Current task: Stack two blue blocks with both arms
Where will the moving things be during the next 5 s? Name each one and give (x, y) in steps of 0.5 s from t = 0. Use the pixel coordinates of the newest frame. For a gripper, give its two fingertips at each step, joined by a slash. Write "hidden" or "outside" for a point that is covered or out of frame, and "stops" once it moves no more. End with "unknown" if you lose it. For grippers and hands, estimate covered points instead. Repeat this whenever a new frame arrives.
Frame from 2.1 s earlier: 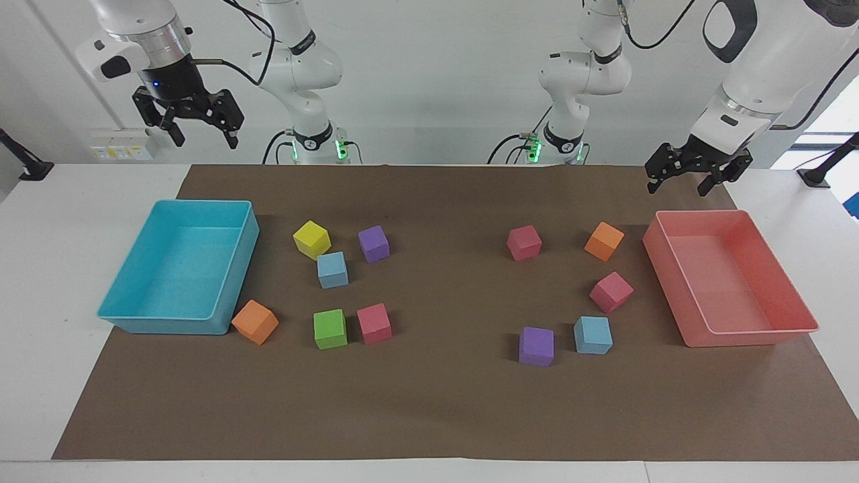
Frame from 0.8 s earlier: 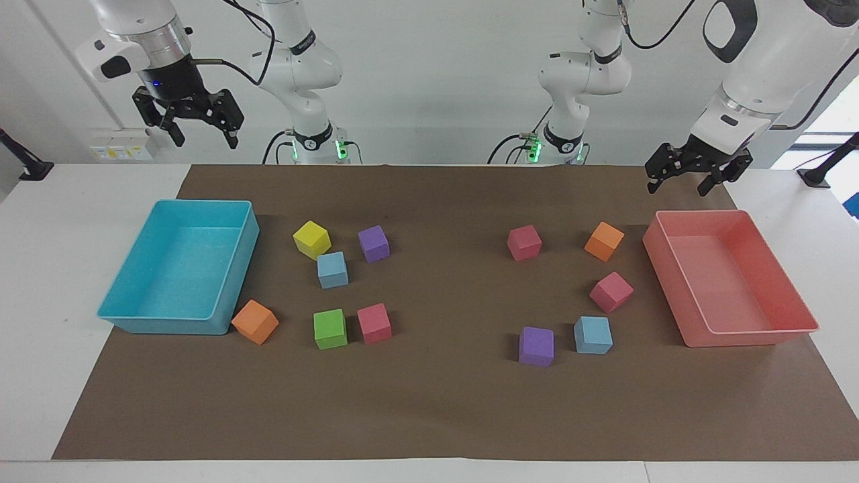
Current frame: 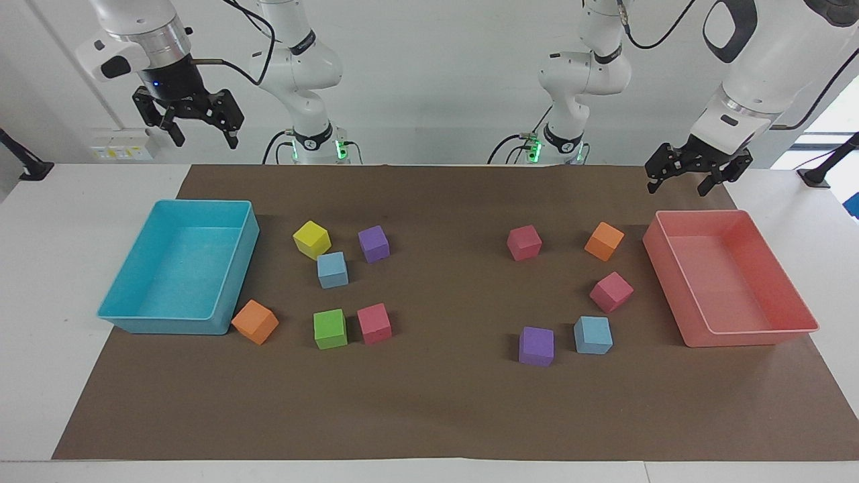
robot's right gripper: (182, 142)/(232, 145) (182, 142)/(232, 145) (182, 142)/(232, 145) (182, 142)/(232, 145) (182, 142)/(232, 145) (182, 142)/(232, 145) (181, 142)/(231, 145) (191, 150)/(241, 152) (257, 213)/(303, 210) (296, 247)/(336, 240) (307, 263)/(345, 256)

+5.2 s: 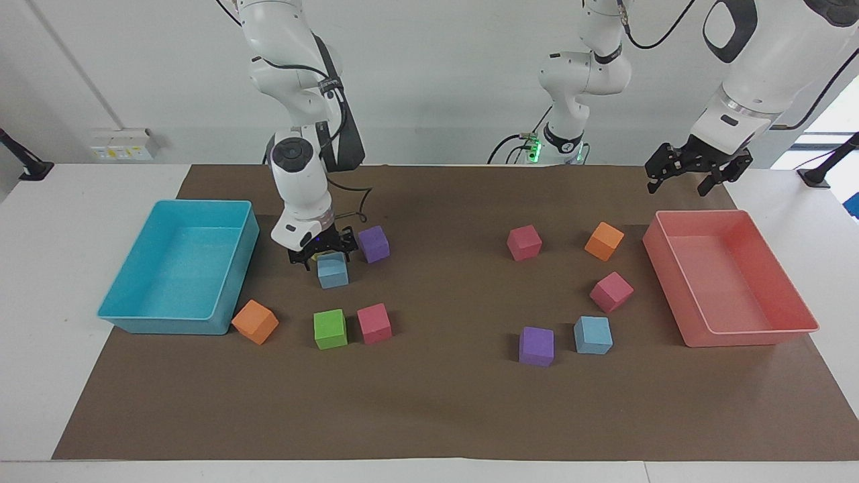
blue block: (333, 270) (333, 270) (332, 269) (324, 265) (344, 258) (409, 268) (454, 277) (464, 279) stops
robot's left gripper: (656, 189)/(703, 191) (656, 189)/(703, 191) (656, 189)/(703, 191) (656, 189)/(703, 191) (656, 189)/(703, 191) (656, 189)/(703, 191) (656, 189)/(703, 191) (656, 189)/(703, 191) (658, 190)/(705, 192) (661, 195)/(709, 196) (658, 214)/(705, 215)
robot's right gripper: (309, 268)/(345, 260) (312, 269)/(346, 261) (319, 269)/(340, 264) (314, 261)/(336, 258) (347, 249)/(370, 247) (416, 265)/(437, 265) (450, 272)/(471, 271) (450, 276)/(469, 275) (447, 275)/(474, 273) (439, 267)/(476, 264) (390, 242)/(433, 243)

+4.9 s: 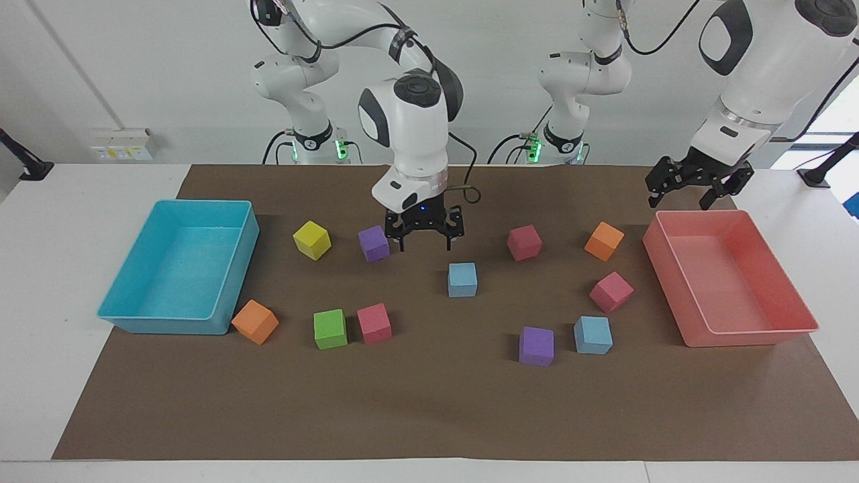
blue block: (593, 335) (593, 335) (593, 335) (593, 335) (593, 335) (593, 335) (593, 335) (592, 336) (600, 332) (563, 298) (506, 281)
robot's left gripper: (658, 208)/(705, 209) (633, 257)/(681, 259) (600, 307)/(645, 309) (593, 323)/(635, 325) (577, 331)/(618, 332) (571, 338)/(612, 338) (570, 336)/(610, 337) (575, 339)/(606, 339) (585, 339)/(611, 339) (549, 301)/(575, 300) (480, 279)/(504, 278)
robot's right gripper: (398, 246)/(441, 246) (360, 222)/(405, 224) (358, 235)/(399, 227) (385, 257)/(419, 245) (411, 273)/(432, 265) (426, 276)/(427, 276) stops

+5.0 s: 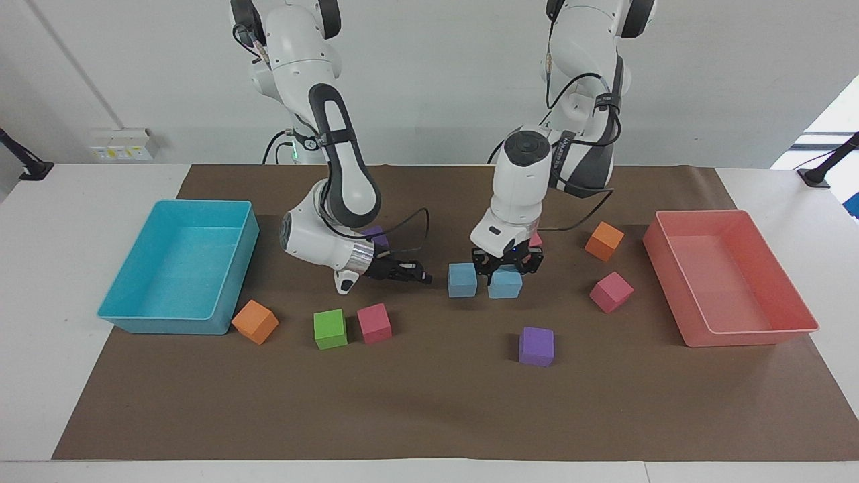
blue block: (505, 280) (464, 264) stops
robot's left gripper: (479, 279)/(503, 278) (451, 268)/(474, 267) (452, 269)/(475, 268) (453, 271)/(476, 270) (453, 271)/(476, 270) (453, 271)/(476, 270) (452, 271)/(477, 270) (446, 269)/(483, 267) (448, 266)/(486, 264) (501, 236)/(542, 234) (575, 224)/(617, 226)
robot's right gripper: (429, 281)/(429, 281) (429, 281)/(429, 281) (429, 281)/(429, 281) (429, 281)/(429, 281) (429, 281)/(429, 281) (429, 281)/(429, 281) (429, 281)/(429, 281) (429, 281)/(429, 281) (429, 281)/(429, 281) (418, 281)/(418, 281) (371, 281)/(388, 277)

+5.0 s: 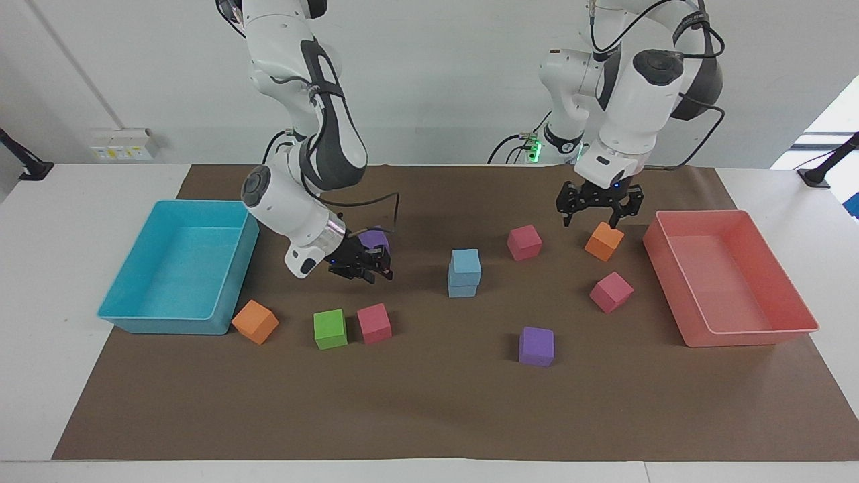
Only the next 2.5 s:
robot's left gripper: (576, 224)/(619, 226) (644, 210)/(690, 212) (676, 185)/(724, 187) (671, 181)/(719, 183) (666, 182)/(713, 185) (665, 181)/(712, 184)
robot's right gripper: (369, 281)/(387, 277) (308, 270)/(345, 265) (255, 236)/(294, 236) (199, 204)/(241, 209) (171, 166)/(219, 169) (166, 150)/(217, 152)

